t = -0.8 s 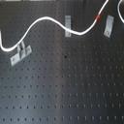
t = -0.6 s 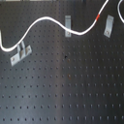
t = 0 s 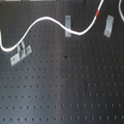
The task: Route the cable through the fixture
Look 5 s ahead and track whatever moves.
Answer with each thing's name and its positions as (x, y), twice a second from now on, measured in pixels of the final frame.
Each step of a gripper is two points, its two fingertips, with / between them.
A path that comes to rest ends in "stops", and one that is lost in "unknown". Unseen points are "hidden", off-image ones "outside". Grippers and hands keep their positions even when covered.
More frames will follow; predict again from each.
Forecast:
white cable with red tape: (63, 27) (62, 26) (62, 27) (63, 27) (63, 27) (64, 28) (65, 28) (66, 29) stops

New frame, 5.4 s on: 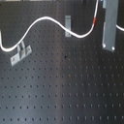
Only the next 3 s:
robot gripper: (105, 7)/(106, 2) (103, 9)/(104, 4) (108, 10)/(108, 5) (107, 18)/(107, 12) (102, 31)/(102, 26) (96, 33)/(96, 28) (94, 33)/(94, 28)

